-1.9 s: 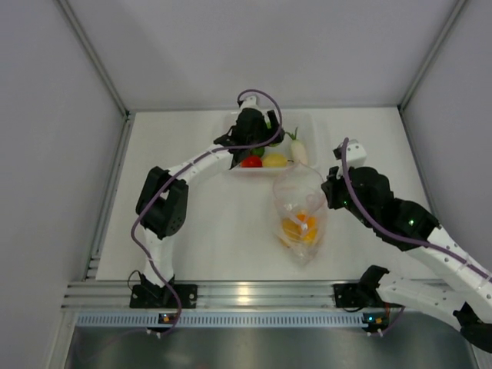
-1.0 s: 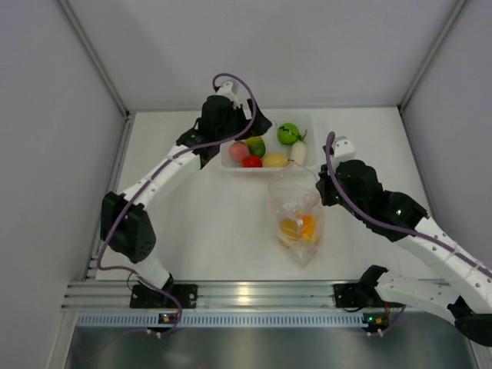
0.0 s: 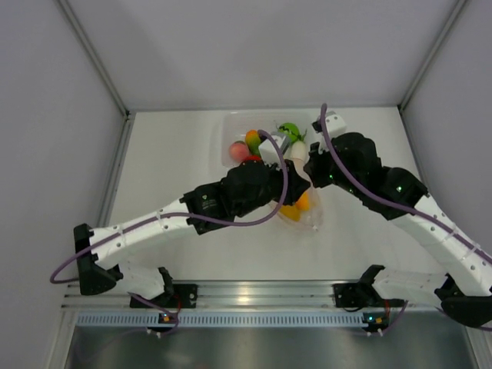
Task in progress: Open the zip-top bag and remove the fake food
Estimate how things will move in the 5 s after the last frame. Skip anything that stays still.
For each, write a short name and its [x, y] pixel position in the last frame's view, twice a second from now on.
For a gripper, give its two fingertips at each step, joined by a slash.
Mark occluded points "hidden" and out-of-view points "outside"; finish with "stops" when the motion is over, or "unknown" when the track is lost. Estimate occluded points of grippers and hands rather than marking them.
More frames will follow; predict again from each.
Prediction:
clear zip-top bag: [296, 194] [301, 201] [303, 203] [306, 206] [306, 206] [303, 208] [313, 213] [321, 217] [330, 221] [316, 212] [303, 209]
orange fake food: [302, 201] [306, 208] [308, 205] [310, 208] [314, 208] [320, 212] [327, 220] [336, 226] [346, 232] [333, 223] [316, 215]
yellow-orange fake food: [290, 211] [295, 217] [297, 215] hidden hidden [307, 214] [309, 220] [318, 224] [329, 227] [312, 216] [301, 208]
robot's left gripper: [304, 181]/[308, 183] [304, 193]/[306, 194] [299, 201]/[302, 201] [296, 209]/[302, 210] [296, 212]/[307, 214] [291, 205]/[299, 206] [305, 209]/[314, 212] [317, 221]/[320, 222] [321, 227]/[321, 227] [289, 204]/[289, 204] [290, 204]/[290, 204]
robot's right gripper: [305, 167]/[305, 166] [312, 176]/[312, 176] [325, 176]/[325, 176] [328, 181]/[328, 181] [331, 189]/[331, 189] [320, 192]/[320, 192] [321, 195]/[321, 195] [336, 195]/[336, 195] [340, 193]/[340, 193] [330, 186]/[330, 186] [320, 182]/[320, 182]

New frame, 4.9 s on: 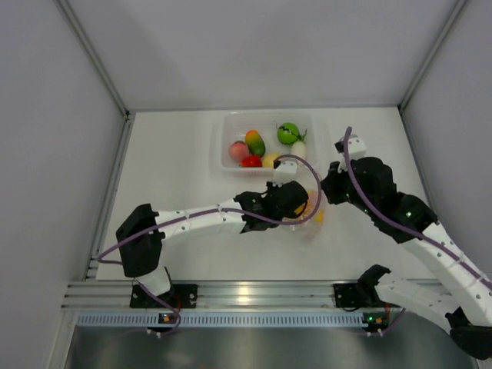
clear zip-top bag: [304, 209] [301, 209] [308, 207] [310, 206] [310, 202] [311, 196] [314, 192] [316, 190] [312, 192] [294, 194] [288, 196]
orange fake food: [316, 215] [317, 213] [322, 208] [326, 205] [328, 206] [330, 207] [333, 206] [335, 206] [334, 206] hidden hidden
yellow-orange fake food: [301, 208] hidden [311, 211] [313, 208] [316, 205] hidden hidden hidden hidden hidden hidden
robot's left gripper: [287, 200]/[287, 200] [301, 217]/[301, 217] [306, 214]/[306, 214] [302, 221]/[302, 221] [310, 210]/[310, 210] [306, 202]/[315, 205] [306, 197]/[322, 201] [307, 190]/[326, 196] [315, 189]/[331, 196] [287, 193]/[302, 198] [270, 206]/[290, 212]
robot's right gripper: [321, 183]/[321, 183] [317, 180]/[318, 180] [323, 178]/[323, 178] [322, 179]/[322, 179] [320, 180]/[320, 180] [321, 185]/[321, 185] [330, 186]/[330, 186] [329, 193]/[329, 193] [327, 194]/[327, 194] [309, 199]/[309, 199] [297, 210]/[297, 210]

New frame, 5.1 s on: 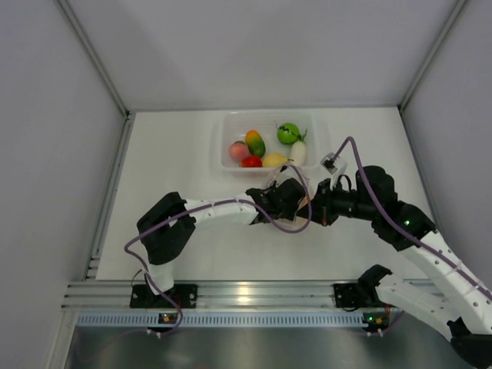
clear zip-top bag: [288, 198] [284, 195] [276, 196] [269, 202] [266, 202] [265, 193] [266, 193] [272, 195] [275, 195] stops
robot's left gripper: [271, 203]/[291, 210] [281, 197]/[298, 203] [266, 201]/[287, 206] [261, 210]/[279, 215] [248, 211]/[269, 218] [248, 203]/[267, 208] [252, 206]/[268, 211] [260, 209]/[274, 213] stops
robot's right gripper: [296, 213]/[296, 213] [297, 219]/[298, 219] [298, 209]/[298, 209] [296, 210]/[296, 210] [298, 205]/[298, 204] [301, 203]/[301, 203] [298, 194]/[300, 193] [294, 189]/[297, 188] [292, 185]/[296, 184] [292, 194]/[292, 194] [298, 189]/[298, 189]

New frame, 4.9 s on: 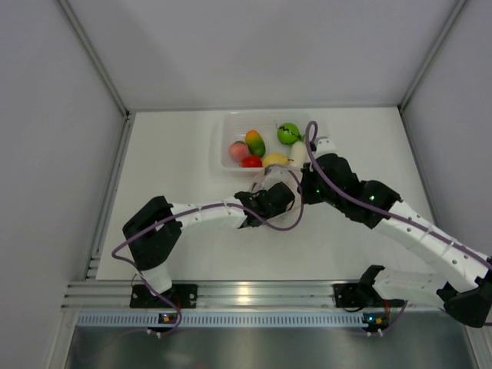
clear zip-top bag: [277, 196] [274, 194] [273, 193] [273, 193] [272, 192] [271, 191] [270, 190] [270, 188] [273, 196] [278, 209] [275, 212]
orange fake food: hidden hidden hidden hidden hidden [278, 198] [277, 196] [280, 194] [289, 200] [297, 208] [293, 209]
robot's left gripper: [260, 207]/[277, 211] [257, 206]/[273, 209] [251, 198]/[268, 201] [251, 197]/[258, 198] [244, 195]/[262, 198] [242, 197]/[261, 201] [242, 198]/[259, 202] [247, 198]/[263, 201] [262, 203]/[277, 210] [268, 210]/[281, 219] [262, 209]/[276, 219]
robot's right gripper: [298, 188]/[298, 188] [298, 189]/[298, 189] [294, 190]/[294, 190] [297, 192]/[297, 192] [297, 194]/[297, 194] [294, 196]/[294, 196] [294, 197]/[294, 197] [292, 195]/[292, 195] [289, 177]/[289, 177] [289, 184]/[289, 184] [289, 187]/[289, 187]

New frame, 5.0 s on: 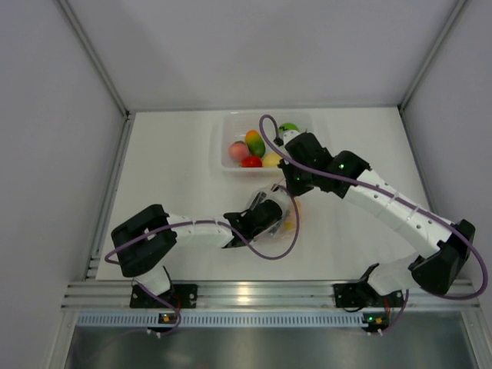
clear zip-top bag: [274, 212] [269, 209] [265, 213] [269, 214] [275, 216] [278, 217] [275, 220] [275, 221] [276, 221] [275, 219] [274, 216]
orange fake food: [292, 209] [287, 214] [282, 218] [287, 219] [294, 218] [297, 218] [295, 218] [294, 221] [292, 223] [290, 223] [289, 221]
robot's left gripper: [262, 209]/[275, 219] [259, 205]/[273, 213] [265, 210]/[279, 219] [270, 211]/[283, 222] [277, 211]/[289, 222] [277, 212]/[289, 225] [272, 215]/[283, 227] [272, 216]/[282, 229] [277, 214]/[287, 227] [270, 209]/[282, 221] [266, 207]/[281, 217]
robot's right gripper: [289, 187]/[289, 187] [294, 191]/[294, 191] [287, 196]/[287, 196] [288, 197]/[288, 197] [300, 192]/[300, 192] [297, 188]/[297, 188] [291, 189]/[291, 189] [288, 190]/[288, 190] [291, 187]/[291, 187] [292, 186]/[292, 186] [291, 183]/[291, 183]

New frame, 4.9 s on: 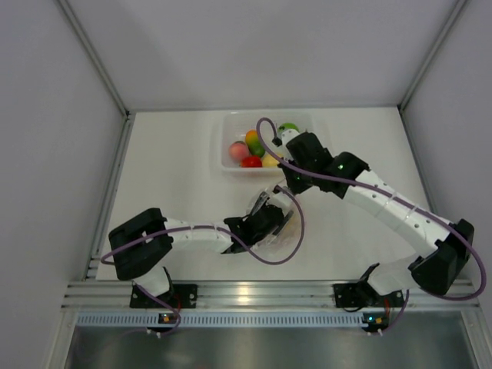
clear zip-top bag: [274, 217] [272, 212] [272, 209] [275, 214] [278, 217] [278, 218] [277, 217] [271, 207] [268, 199] [270, 190] [273, 192]
orange fake food: [289, 221] [287, 217] [285, 216] [291, 216] [295, 216] [297, 216] [295, 213] [284, 206] [277, 204] [276, 198] [276, 205]
yellow-orange fake food: hidden hidden hidden hidden [288, 228] [289, 232] [286, 231] [275, 224] hidden [271, 204] [274, 214]
robot's left gripper: [266, 207]/[280, 217] [262, 205]/[277, 212] [264, 205]/[280, 211] [277, 211]/[290, 220] [277, 210]/[289, 221] [285, 218]/[294, 230] [282, 208]/[293, 221] [274, 193]/[289, 202] [265, 190]/[282, 195] [268, 178]/[285, 181] [279, 176]/[295, 179]
robot's right gripper: [291, 183]/[291, 183] [290, 179]/[290, 179] [289, 179]/[289, 179] [288, 184]/[288, 184] [286, 186]/[286, 186] [289, 187]/[289, 187] [286, 184]/[286, 184] [289, 175]/[289, 175] [291, 177]/[291, 177] [293, 168]/[293, 168] [300, 162]/[300, 162]

